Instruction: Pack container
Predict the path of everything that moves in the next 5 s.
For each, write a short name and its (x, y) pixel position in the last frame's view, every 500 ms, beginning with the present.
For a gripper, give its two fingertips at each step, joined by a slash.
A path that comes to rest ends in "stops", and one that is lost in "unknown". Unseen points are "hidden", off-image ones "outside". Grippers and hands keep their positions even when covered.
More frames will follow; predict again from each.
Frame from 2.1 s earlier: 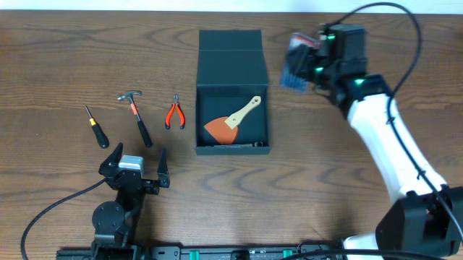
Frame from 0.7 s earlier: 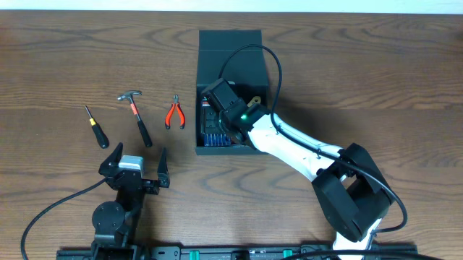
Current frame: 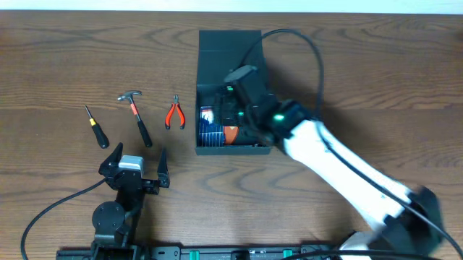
left gripper: (121, 143)/(164, 148) (121, 143)/(164, 148) (118, 144)/(161, 148) (129, 146)/(169, 149) (143, 153)/(178, 155) (140, 150)/(173, 149) (130, 135)/(161, 132) (128, 118)/(157, 115) (133, 107)/(158, 104) (133, 109)/(155, 106) (129, 114)/(148, 111)
right gripper: (216, 105)/(245, 105) (283, 112)/(318, 113) (305, 152)/(344, 152) (308, 159)/(349, 159) (310, 164)/(352, 164) stops

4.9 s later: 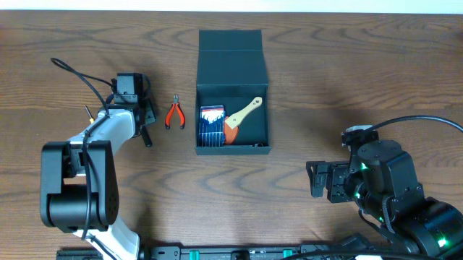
small claw hammer: (137, 117) (137, 117) (138, 118) (138, 117) (137, 114) (139, 107) (162, 104) (196, 113) (226, 122) hidden hidden
left gripper: (129, 113)/(149, 110) (130, 114)/(146, 111) (133, 114)/(143, 112) (133, 113)/(142, 111) (133, 110)/(141, 108) (135, 104)/(143, 102) (158, 100)/(166, 99) (192, 110)/(201, 110) (222, 118)/(231, 119) (230, 120)/(237, 124) (234, 120)/(239, 127)

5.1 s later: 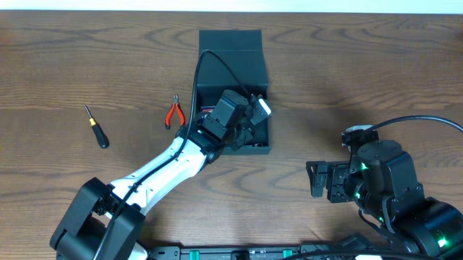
left gripper: (234, 121)/(239, 128) (234, 121)/(240, 129) (234, 121)/(240, 130) (223, 118)/(232, 127) (171, 100)/(188, 104) (153, 98)/(174, 100) (161, 105)/(181, 108) (166, 109)/(186, 113) (166, 111)/(186, 115) stops

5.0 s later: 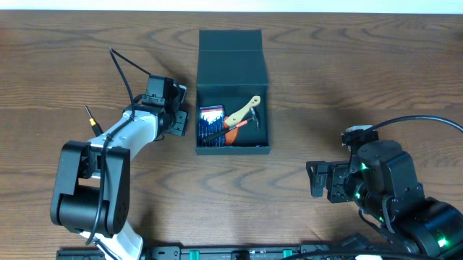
red-handled pliers: hidden hidden hidden hidden (181, 100) (212, 111) (228, 117) (231, 112) stops
left gripper: (166, 113)/(183, 117) (168, 113)/(181, 116) (167, 111)/(180, 114) (163, 104)/(176, 106) (173, 103)/(186, 107) (204, 114)/(216, 119) (218, 119)/(231, 126) (209, 115)/(226, 124) (140, 89)/(161, 90) (107, 90)/(128, 87) (105, 93)/(126, 90)

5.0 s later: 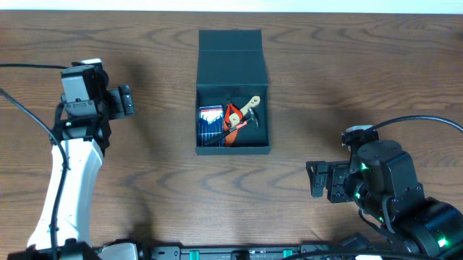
left gripper: (105, 93)/(126, 90) (110, 97)/(131, 95) (110, 97)/(131, 95) (109, 97)/(132, 95) (103, 101)/(128, 97) (94, 106)/(119, 100) (86, 115)/(110, 109) (88, 127)/(111, 121) (90, 131)/(113, 125) (90, 129)/(109, 124) (91, 129)/(107, 124)

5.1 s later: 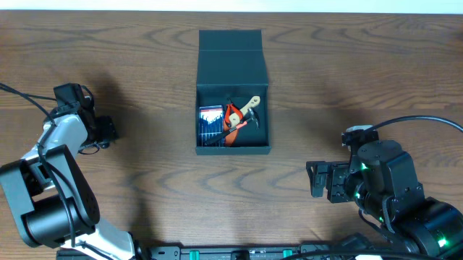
black and yellow screwdriver: (97, 129) (97, 129) (96, 129) (96, 129) (105, 128) (128, 123) (149, 108) (150, 96) (150, 92) stops
left gripper: (91, 129)/(106, 124) (93, 128)/(103, 124) (93, 128)/(101, 125) (93, 128)/(101, 125) (94, 126)/(101, 123) (98, 120)/(103, 118) (105, 115)/(110, 113) (140, 97)/(145, 95) (152, 83)/(160, 78) (156, 73)/(168, 63) (156, 72)/(170, 60)

